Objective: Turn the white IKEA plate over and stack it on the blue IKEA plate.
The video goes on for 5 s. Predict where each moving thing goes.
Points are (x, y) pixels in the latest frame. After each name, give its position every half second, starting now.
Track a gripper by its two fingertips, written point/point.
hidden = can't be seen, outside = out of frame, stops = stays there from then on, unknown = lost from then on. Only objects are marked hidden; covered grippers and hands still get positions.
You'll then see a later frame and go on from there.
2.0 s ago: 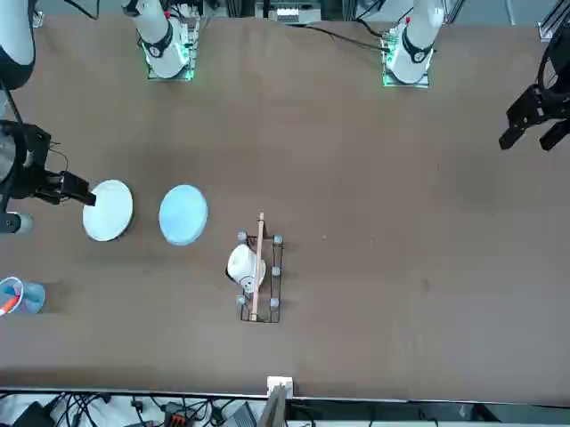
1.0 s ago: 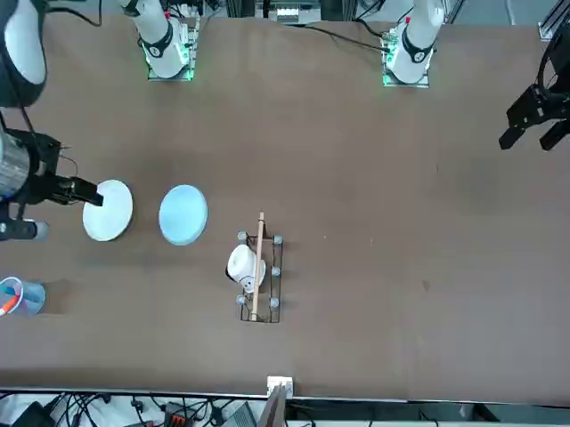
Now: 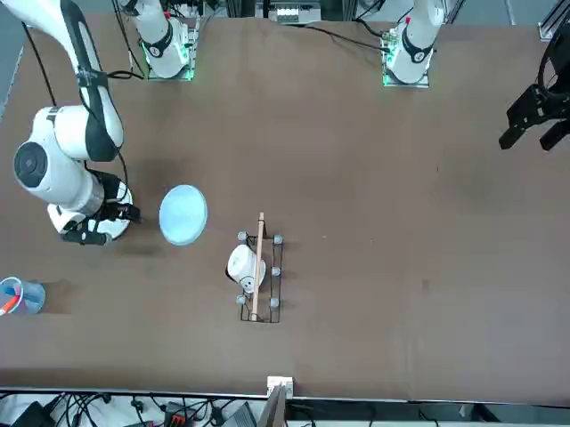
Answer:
white plate: (108, 210) (108, 210) (108, 210) (108, 210) (108, 210) (108, 210) (107, 212) (106, 213) (113, 207) (127, 199) (154, 193)
left gripper: (139, 217)/(135, 219) (141, 215)/(133, 216) (143, 213)/(131, 214) (143, 211)/(129, 211) (140, 211)/(128, 211) (138, 210)/(129, 210) (135, 209)/(130, 209) (132, 208)/(128, 208) (135, 199)/(132, 200) (143, 187)/(141, 189) (160, 176)/(158, 179)

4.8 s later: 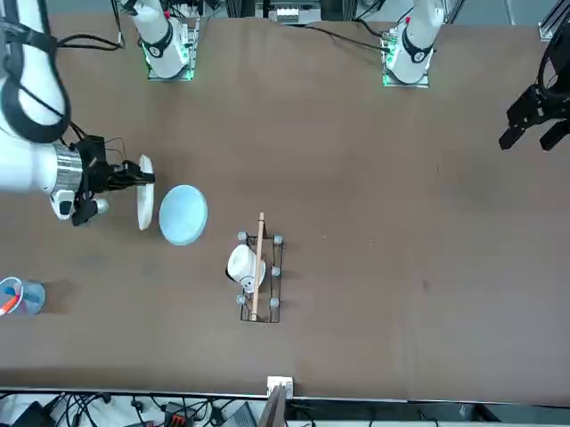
white plate: (145, 192) (163, 194) (181, 195) (199, 200) (204, 200) (194, 203) (185, 209) (181, 219) (181, 228) stops
left gripper: (154, 178)/(153, 180) (165, 175)/(164, 179) (176, 171)/(174, 178) (188, 171)/(185, 179) (191, 172)/(189, 179) (178, 176)/(176, 183) (167, 184)/(165, 190) (153, 192)/(153, 205) (133, 192)/(136, 219) (113, 200)/(112, 227) (109, 203)/(109, 223)

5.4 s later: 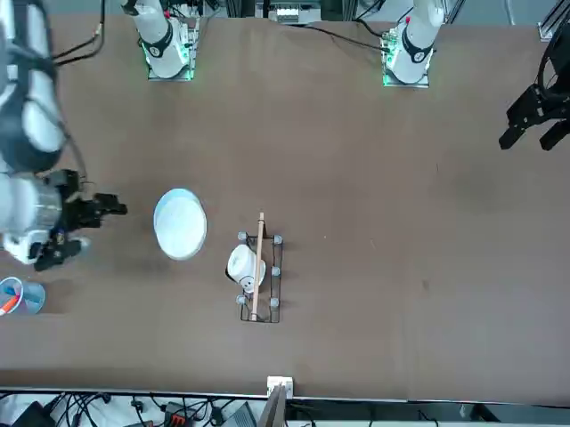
left gripper: (119, 202)/(126, 211) (157, 225)/(159, 227) (174, 226)/(172, 229) (176, 222)/(175, 225) (175, 220)/(174, 222) (172, 219)/(171, 222) (172, 219)/(170, 221) (175, 218)/(174, 221) (176, 217)/(174, 220) (166, 210)/(164, 213) (138, 193)/(138, 194)

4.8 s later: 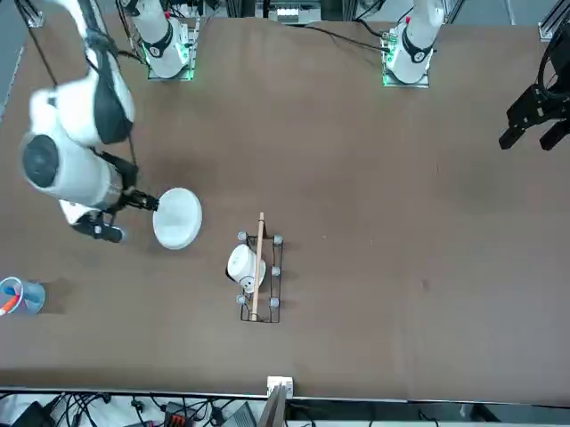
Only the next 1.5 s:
left gripper: (158, 205)/(157, 206) (118, 181)/(119, 182) (87, 152)/(89, 153) (81, 146)/(83, 147)

